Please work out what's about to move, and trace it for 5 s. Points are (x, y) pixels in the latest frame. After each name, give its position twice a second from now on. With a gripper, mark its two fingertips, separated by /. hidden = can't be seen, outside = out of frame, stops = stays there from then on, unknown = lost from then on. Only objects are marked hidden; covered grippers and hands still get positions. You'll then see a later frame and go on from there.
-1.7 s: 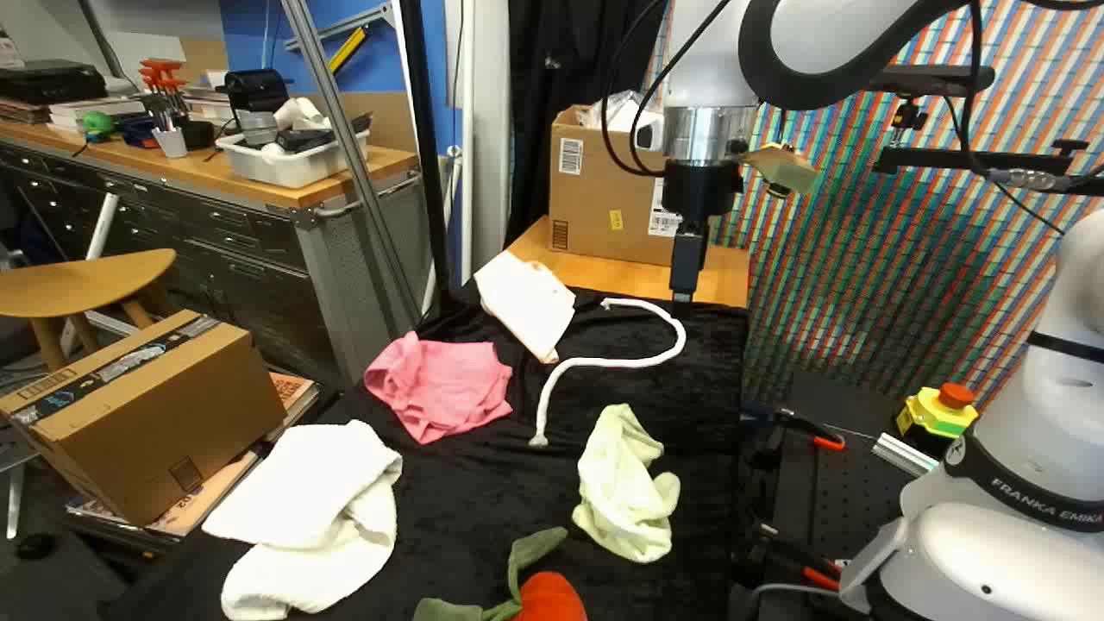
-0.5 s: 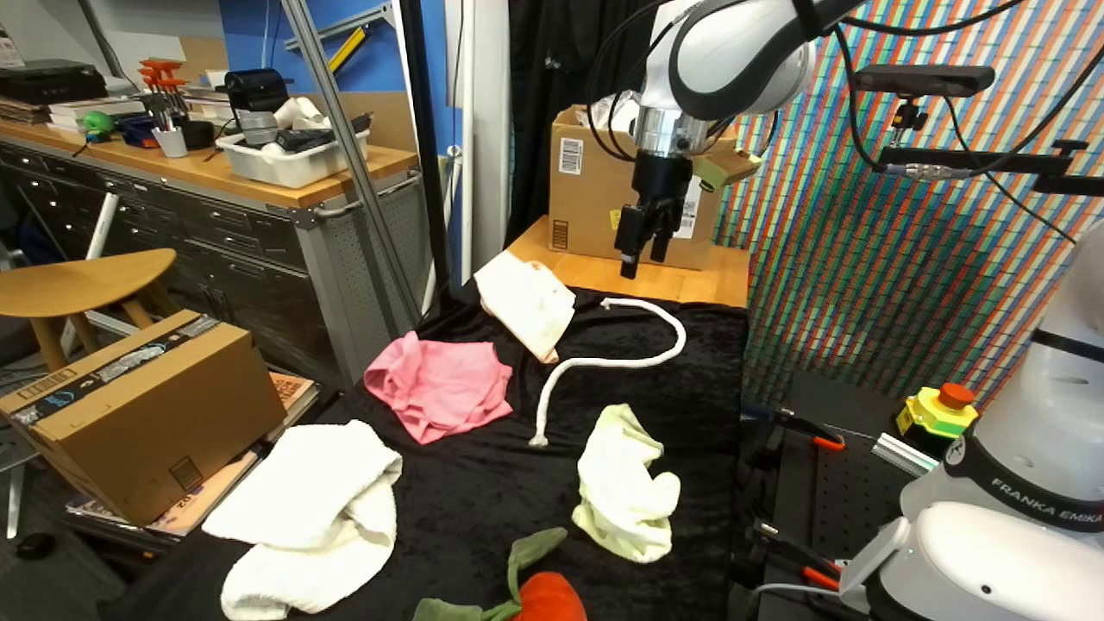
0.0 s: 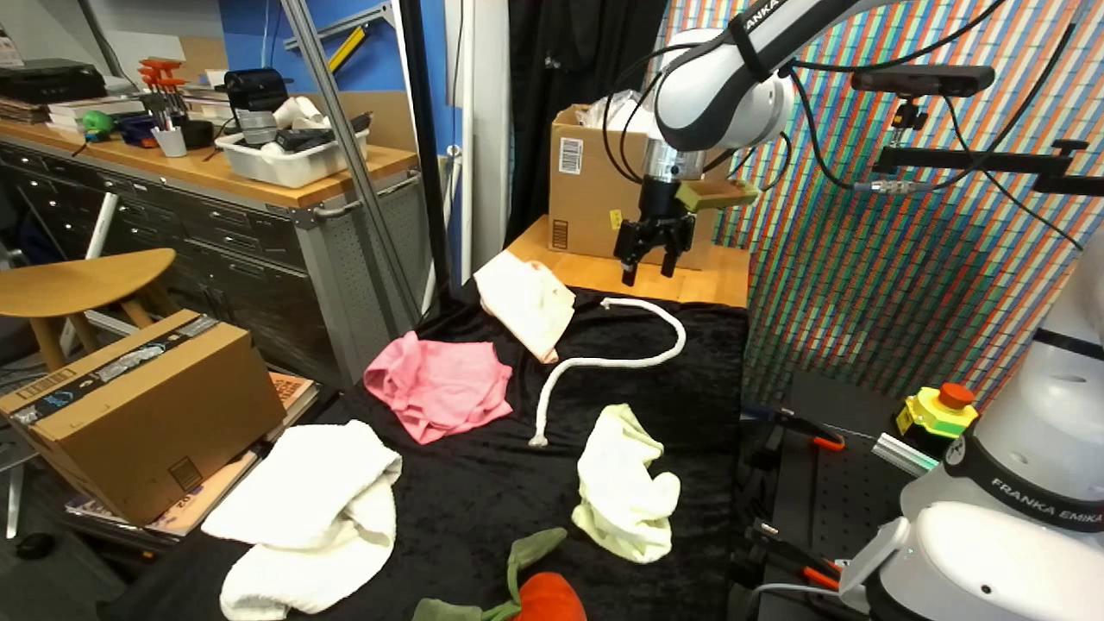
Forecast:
gripper: (665, 274)/(630, 284) (674, 295)/(634, 297) (686, 314)/(644, 313) (689, 326)/(647, 324) (684, 336)/(643, 333) (681, 332)/(640, 328) (667, 324)/(627, 319) (652, 320)/(612, 316) (649, 325)/(608, 321) (649, 333)/(609, 330) (648, 337)/(608, 335)

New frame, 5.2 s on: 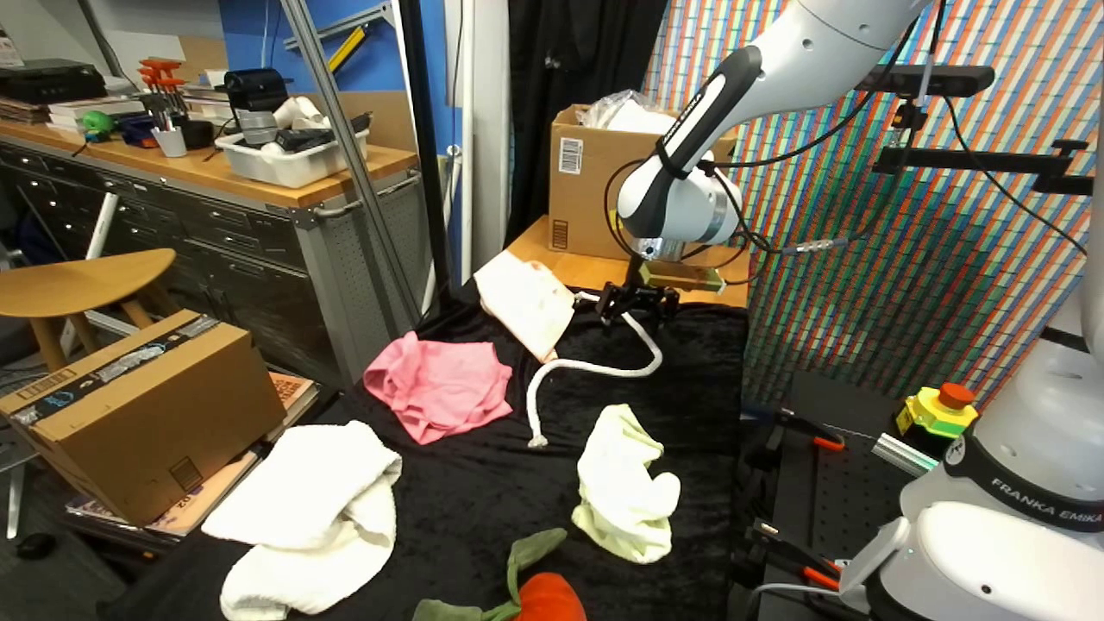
white rope: (597, 364) (597, 364) (597, 364) (597, 364) (596, 364) (591, 365) (587, 365) (579, 362) (567, 354) (567, 336) (562, 299)
gripper: (649, 337)/(609, 336) (650, 339)/(611, 338) (652, 339)/(614, 338) (655, 344)/(629, 343) (656, 347)/(651, 346) (661, 348)/(656, 347) (638, 337)/(634, 338) (620, 326)/(616, 328) (596, 306)/(592, 310) (591, 264)/(588, 267) (584, 210)/(581, 214)

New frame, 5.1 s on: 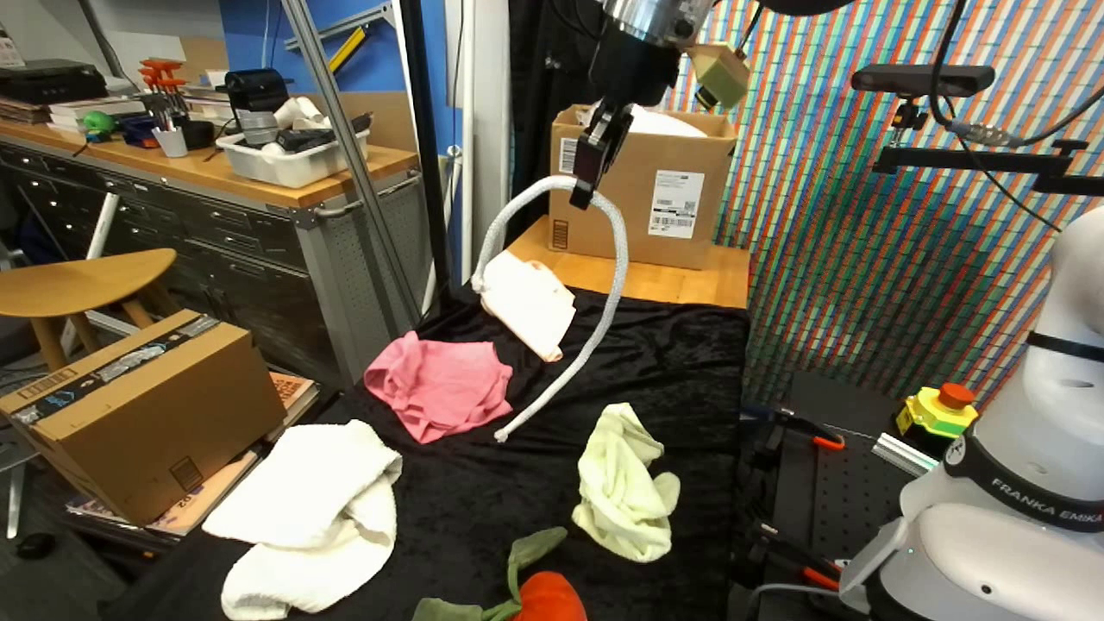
white rope: (561, 288) (578, 295) (581, 356) (548, 437) (541, 507) (561, 542) stops
gripper: (581, 199)/(578, 202) (586, 188)/(584, 192) (593, 263)/(594, 269) (549, 410)/(552, 422) (502, 498)/(503, 510) (523, 551)/(523, 561) (514, 560)/(512, 569) (491, 537)/(482, 566) (486, 474)/(468, 537) (472, 412)/(457, 469) (447, 364)/(434, 413)

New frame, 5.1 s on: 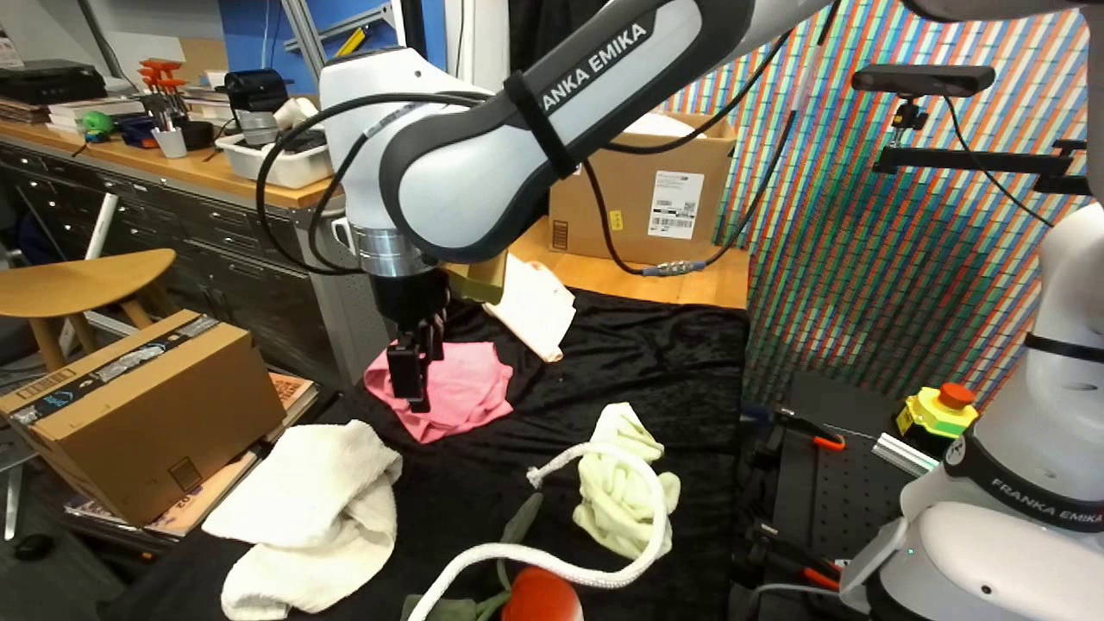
white towel: (310, 519) (310, 519) (310, 519) (310, 521) (307, 522) (321, 510) (338, 496) (394, 466) (474, 442) (519, 475) (532, 540)
gripper: (437, 359)/(424, 407) (392, 370)/(379, 417) (372, 401)/(357, 448) (361, 424)/(344, 473) (352, 434)/(335, 481) (359, 456)/(352, 475) (365, 430)/(364, 434) (414, 383)/(414, 387) (484, 361)/(486, 364) (536, 394)/(540, 396) (555, 496)/(559, 499)

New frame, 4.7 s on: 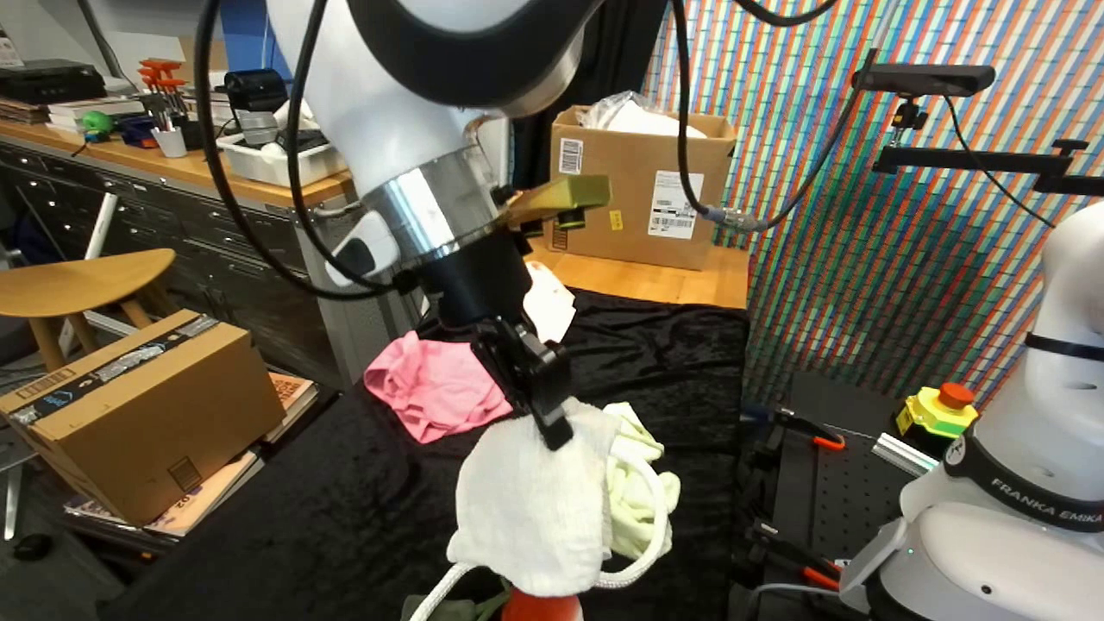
white towel: (535, 500) (530, 570) stops
gripper: (556, 434)/(560, 437) (550, 549)/(554, 553) (553, 596)/(556, 601) (541, 552)/(559, 589) (535, 481)/(557, 525) (531, 403)/(543, 436) (561, 341)/(570, 372) (590, 359)/(601, 399) (616, 380)/(622, 427) (634, 393)/(640, 443) (625, 406)/(624, 460)

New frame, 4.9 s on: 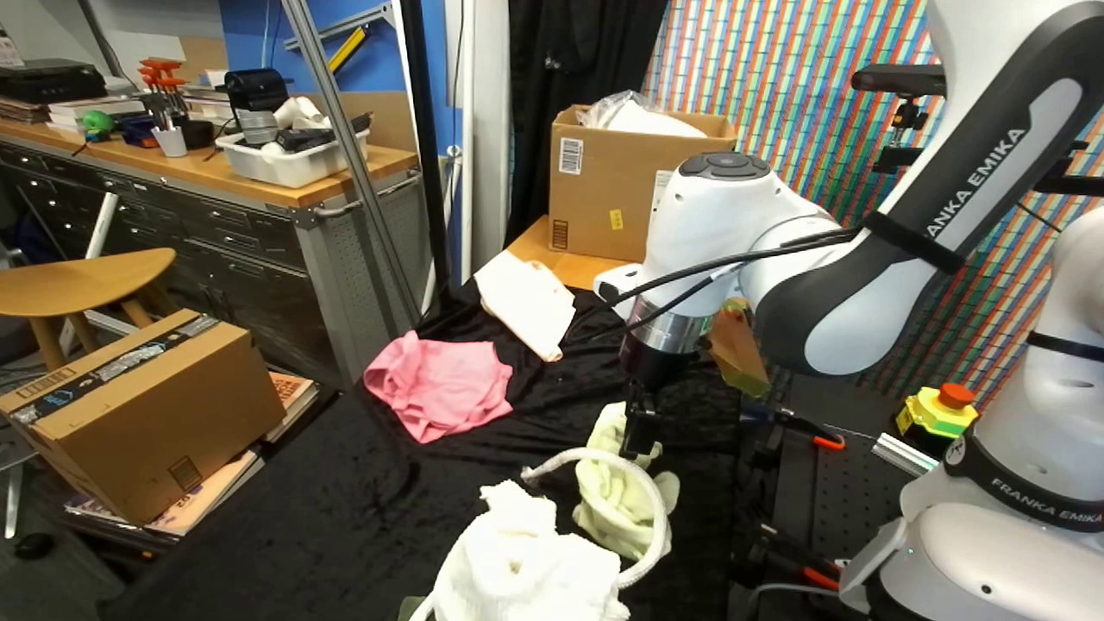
white rope: (561, 552) (561, 558) (561, 564) (561, 561) (561, 562) (559, 568) (555, 577) (552, 586) stops
white towel: (530, 574) (530, 576) (530, 576) (530, 576) (530, 576) (523, 582) (513, 593) (503, 603) stops
pale green cloth: (624, 488) (624, 490) (624, 492) (624, 490) (622, 487) (611, 493) (595, 503) (579, 513) stops
gripper: (625, 402)/(627, 454) (626, 418)/(624, 474) (632, 430)/(630, 487) (627, 443)/(625, 482) (619, 460)/(619, 467) (602, 475)/(602, 480) (578, 517)/(579, 523) (549, 515)/(551, 521) (550, 487)/(553, 509) (549, 455)/(553, 510) (539, 418)/(539, 476)

